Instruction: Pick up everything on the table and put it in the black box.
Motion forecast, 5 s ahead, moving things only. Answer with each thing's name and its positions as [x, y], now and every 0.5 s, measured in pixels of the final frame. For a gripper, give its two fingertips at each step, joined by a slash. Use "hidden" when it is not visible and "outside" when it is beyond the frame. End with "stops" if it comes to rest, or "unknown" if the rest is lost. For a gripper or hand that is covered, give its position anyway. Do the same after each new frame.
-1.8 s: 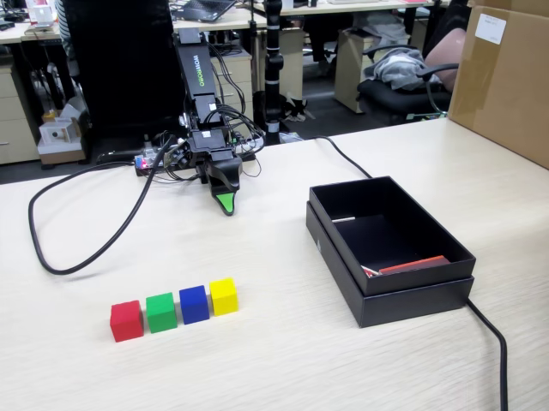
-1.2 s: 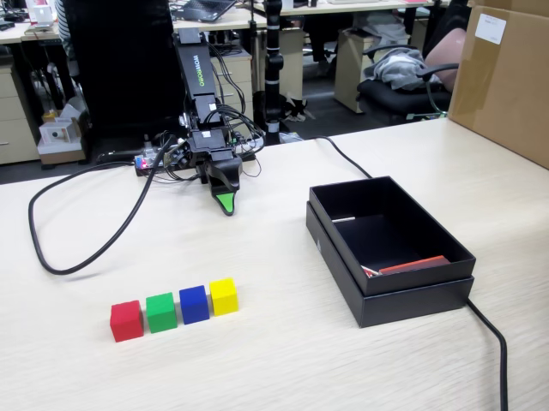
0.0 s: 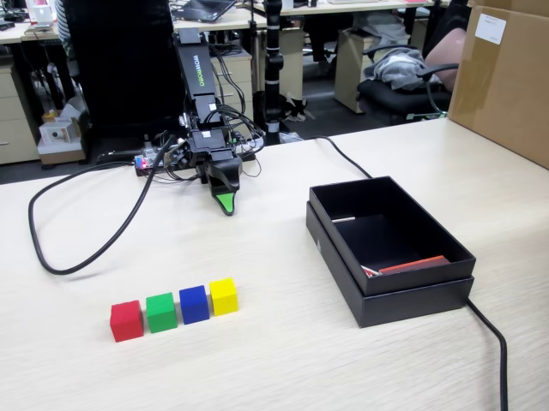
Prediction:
red cube: [127, 321] [127, 321] [127, 321] [127, 321] [127, 321] [127, 321] [126, 320] [124, 318] [121, 316] [159, 300] [255, 266]
black robot gripper: [229, 214]/[234, 191] [229, 214]/[234, 191] [229, 214]/[234, 191] [229, 214]/[234, 191] [225, 211]/[231, 197] [181, 218]/[177, 216] [138, 240]/[125, 244] [132, 268]/[120, 277] [126, 296]/[116, 311] [159, 299]/[155, 316] [252, 265]/[256, 279]

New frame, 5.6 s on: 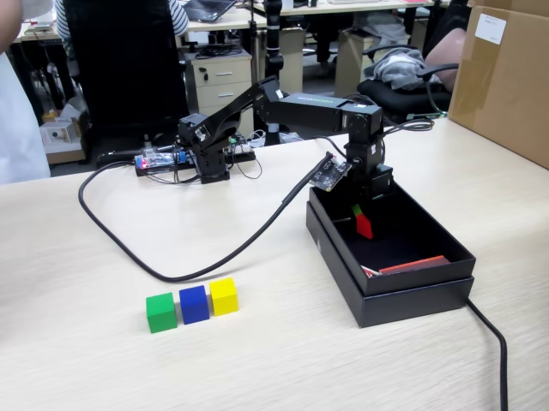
green cube: [161, 313] [161, 313] [161, 313] [161, 313] [164, 272] [249, 195] [360, 213] [356, 227] [357, 232] stops
black robot gripper: [363, 224]/[377, 235] [266, 189]/[282, 183] [183, 245]/[183, 261] [164, 291]/[161, 318] [166, 267]/[163, 289] [244, 201]/[256, 213] [352, 215]/[370, 227] [344, 221]/[363, 231] [320, 184]/[345, 182] [222, 231]/[229, 243] [191, 281]/[190, 303]

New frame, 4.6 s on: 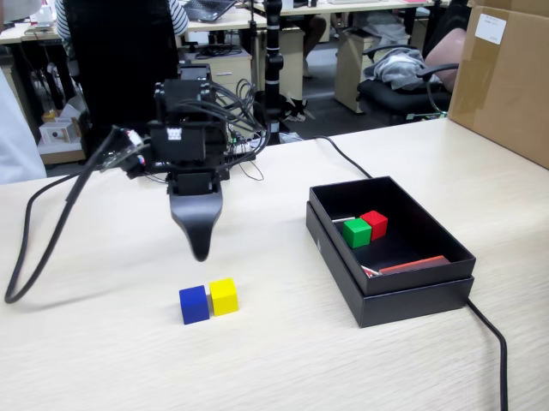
blue cube: [194, 305] [194, 305] [201, 263] [220, 228] [289, 217] [357, 205] [373, 206] stops
yellow cube: [224, 296] [224, 296] [224, 296] [224, 296] [224, 296] [224, 296] [224, 296] [224, 296] [224, 296] [223, 295] [257, 256]
black robot gripper: [199, 244]/[201, 260] [189, 290]/[188, 314] [197, 259]/[197, 278] [217, 231]/[220, 246] [283, 219]/[293, 232] [349, 207]/[365, 217] [356, 194]/[387, 196] [240, 205]/[251, 214] [201, 264]/[204, 285] [219, 289]/[225, 310] [253, 258]/[261, 273]

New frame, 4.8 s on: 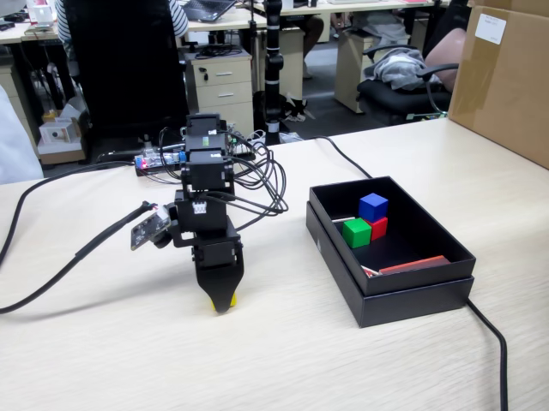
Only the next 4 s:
yellow cube: [222, 293] [310, 200] [346, 186] [355, 211] [357, 215] stops
black robot gripper: [219, 294]/[221, 313] [304, 204]/[320, 215] [338, 189]/[358, 199] [347, 212]/[365, 224] [307, 186]/[328, 187] [243, 181]/[259, 178] [217, 203]/[227, 193] [223, 214]/[229, 192] [227, 215]/[233, 192]

